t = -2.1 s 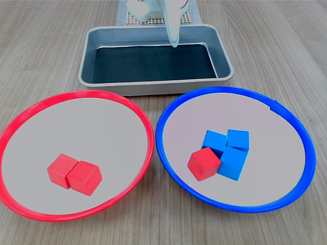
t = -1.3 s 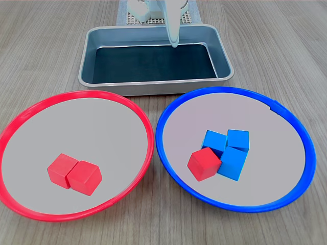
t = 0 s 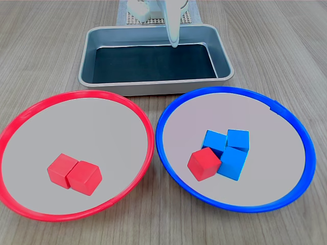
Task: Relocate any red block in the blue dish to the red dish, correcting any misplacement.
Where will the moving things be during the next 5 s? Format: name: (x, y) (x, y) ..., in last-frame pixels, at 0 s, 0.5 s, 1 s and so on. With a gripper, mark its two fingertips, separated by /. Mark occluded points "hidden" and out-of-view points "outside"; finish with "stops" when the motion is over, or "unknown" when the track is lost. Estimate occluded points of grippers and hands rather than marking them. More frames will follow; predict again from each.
red cube: (204, 164) (204, 164) (204, 164) (204, 164) (204, 164) (204, 164) (204, 164) (202, 162) (200, 159) (199, 155) (217, 117)
white robot gripper: (175, 46)/(174, 42) (174, 32)/(173, 27) outside (193, 76)/(199, 76) (189, 117)/(201, 128) (185, 134)/(212, 163) (191, 144)/(221, 172) (191, 147)/(214, 175) (188, 148)/(204, 176) (189, 148)/(200, 173) (204, 117)/(223, 136)

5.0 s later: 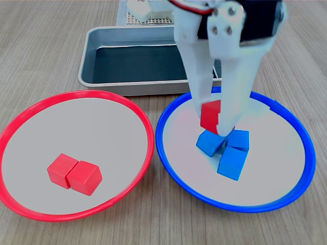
red cube: (217, 117) (113, 97) (90, 135) (92, 144) (93, 150) stops
white robot gripper: (204, 117)/(223, 136) (101, 105)/(109, 115) (82, 133)/(91, 152) (87, 133)/(107, 153) (103, 117)/(124, 132) (134, 76)/(146, 81) (165, 34)/(167, 29) (171, 33)/(170, 27) (170, 42)/(169, 37) (168, 45)/(168, 40) (167, 47)/(166, 42)

